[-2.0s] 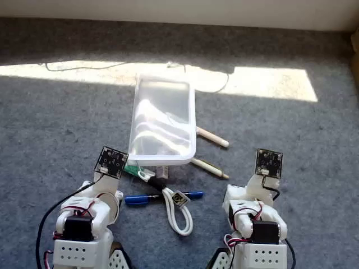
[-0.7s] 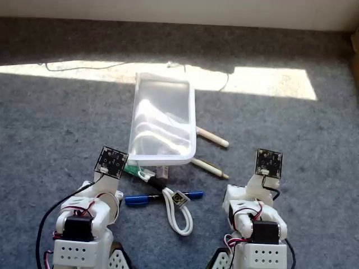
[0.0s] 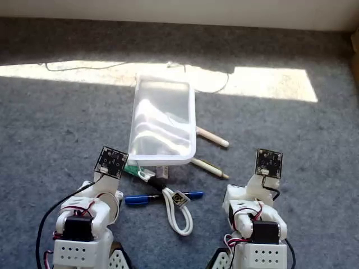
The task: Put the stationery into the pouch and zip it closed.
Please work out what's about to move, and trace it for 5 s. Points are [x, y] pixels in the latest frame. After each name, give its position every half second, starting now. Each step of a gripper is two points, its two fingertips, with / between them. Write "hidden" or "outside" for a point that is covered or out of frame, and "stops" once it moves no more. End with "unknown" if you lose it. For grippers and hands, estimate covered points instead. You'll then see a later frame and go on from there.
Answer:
left gripper: [104, 183]/[111, 184] [104, 183]/[111, 184] [95, 180]/[102, 182] [79, 179]/[85, 180] [78, 179]/[84, 180] [78, 179]/[84, 180] [76, 180]/[82, 180] [63, 182]/[70, 182] stops
right gripper: [245, 185]/[251, 186] [245, 185]/[251, 186] [245, 185]/[251, 186] [241, 179]/[248, 179] [233, 163]/[241, 161] [214, 157]/[223, 152] [182, 167]/[192, 161] [153, 178]/[167, 169] [150, 185]/[165, 174] [151, 188]/[167, 178] [152, 187]/[162, 180]

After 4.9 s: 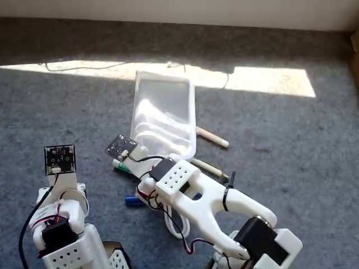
translucent mesh zipper pouch: [163, 120] [163, 120] [164, 119] [164, 119] [168, 118] [170, 117] [172, 117] [172, 117] [171, 115] [171, 114] [164, 112]
white coiled cable zipper pull: [167, 204] [167, 204] [160, 199] [159, 193] [162, 191] [162, 189] [162, 188] [163, 189] [165, 191] stops
left gripper: [63, 182]/[70, 182] [63, 182]/[70, 182] [63, 182]/[69, 181] [67, 177]/[100, 175] [77, 167]/[117, 168] [89, 160]/[131, 163] [98, 157]/[140, 161] [105, 155]/[146, 160] [107, 153]/[144, 158] [109, 151]/[141, 156] [110, 147]/[133, 146]
right gripper: [153, 188]/[163, 180] [151, 186]/[160, 180] [146, 179]/[154, 173] [144, 169]/[152, 163] [149, 163]/[158, 157] [151, 159]/[160, 154] [151, 159]/[160, 153] [152, 160]/[161, 154] [153, 161]/[162, 156] stops

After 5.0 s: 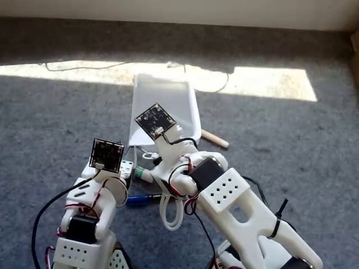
translucent mesh zipper pouch: [164, 112] [161, 115] [158, 118] [156, 120] [153, 122] [160, 122] [163, 123] [156, 124] [149, 128] [145, 134] [142, 139]
white coiled cable zipper pull: [166, 192] [176, 189] [185, 187] [195, 184] [205, 182] [204, 186] [205, 189] [202, 192] [205, 196] [198, 198] [189, 200]
left gripper: [110, 147]/[133, 146] [111, 146]/[124, 145] [111, 146]/[121, 146] [110, 148]/[119, 148] [109, 149]/[117, 150] [100, 151]/[132, 153] [98, 151]/[137, 154] [107, 145]/[121, 146] [101, 142]/[109, 142] [96, 144]/[104, 144] [91, 147]/[99, 147]
right gripper: [154, 163]/[163, 157] [165, 160]/[174, 155] [176, 157]/[185, 152] [187, 154]/[196, 150] [198, 151]/[208, 147] [197, 155]/[206, 151] [199, 157]/[209, 153] [195, 160]/[204, 156] [194, 164]/[212, 155] [200, 158]/[220, 149] [206, 150]/[227, 142]

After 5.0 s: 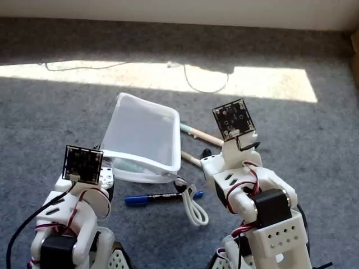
translucent mesh zipper pouch: [142, 139] [139, 135] [126, 131] [106, 126] [91, 126] [76, 125] stops
white coiled cable zipper pull: [189, 200] [188, 191] [182, 170] [164, 145] [149, 136] [134, 126] stops
left gripper: [91, 147]/[99, 147] [87, 138]/[95, 139] [76, 131]/[84, 130] [58, 130]/[65, 127] [47, 134]/[53, 131] [35, 138]/[41, 135] stops
right gripper: [206, 150]/[227, 142] [205, 144]/[226, 138] [205, 144]/[226, 138] [202, 145]/[223, 138] [188, 149]/[208, 141] [173, 152]/[194, 144] [157, 159]/[177, 150] [155, 161]/[174, 153] [155, 161]/[173, 153] [155, 159]/[172, 152] [158, 162]/[173, 155]

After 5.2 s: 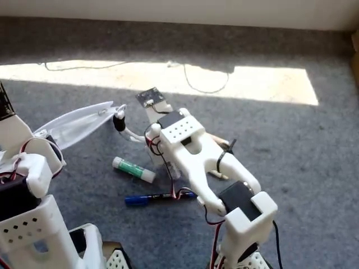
translucent mesh zipper pouch: [76, 125] [76, 125] [76, 125] [76, 125] [76, 125] [92, 124] [112, 122] [117, 113] [122, 104] stops
white coiled cable zipper pull: [134, 128] [134, 128] [134, 128] [134, 128] [134, 128] [150, 132] [171, 143] [171, 132] [170, 119] hidden hidden
small eraser in sleeve: [171, 166] [171, 166] [171, 166] [172, 166] [172, 166] [187, 155] hidden hidden [191, 112] [161, 97] [131, 85]
left gripper: [34, 138]/[40, 136] [34, 138]/[40, 136] [34, 138]/[40, 136] [34, 138]/[40, 136] [34, 138]/[40, 136] [49, 133]/[56, 131] [63, 128]/[70, 126] [72, 115]/[79, 114] [78, 105]/[85, 104] stops
right gripper: [160, 164]/[174, 157] [163, 168]/[176, 160] [163, 167]/[176, 160] [164, 167]/[176, 161] [164, 167]/[176, 161] [179, 155]/[192, 150] [197, 141]/[211, 138] [193, 128]/[207, 125] [183, 114]/[198, 110] [152, 97]/[168, 91] [121, 80]/[139, 73]

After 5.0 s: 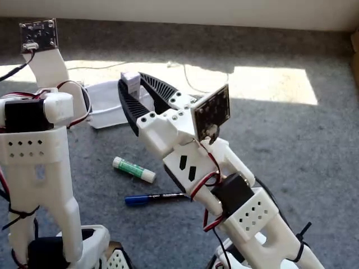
translucent mesh zipper pouch: [122, 104] [122, 104] [122, 104] [122, 104] [122, 104] [109, 103] [88, 102] [81, 102] stops
white coiled cable zipper pull: hidden hidden hidden hidden hidden [161, 111] [143, 107] [136, 104] stops
small eraser in sleeve: [131, 85] [114, 88] [109, 90] hidden hidden hidden hidden hidden hidden hidden hidden
green and white glue stick: [134, 170] [134, 170] [134, 170] [134, 170] [134, 170] [134, 170] [134, 170] [134, 170] [134, 170] [143, 172] [154, 174]
left gripper: [78, 105]/[85, 104] [78, 105]/[85, 104] [78, 105]/[85, 104] [78, 105]/[85, 104] [78, 105]/[85, 104] [68, 107]/[74, 105] [48, 109]/[54, 107] [41, 110]/[48, 108] stops
right gripper: [121, 80]/[139, 73] [103, 84]/[118, 73] [99, 86]/[113, 77] [106, 93]/[119, 81] [112, 100]/[126, 86] [122, 110]/[136, 96] [132, 126]/[145, 112] [128, 152]/[141, 140] [132, 174]/[145, 161] [143, 179]/[153, 167] [154, 181]/[163, 170]

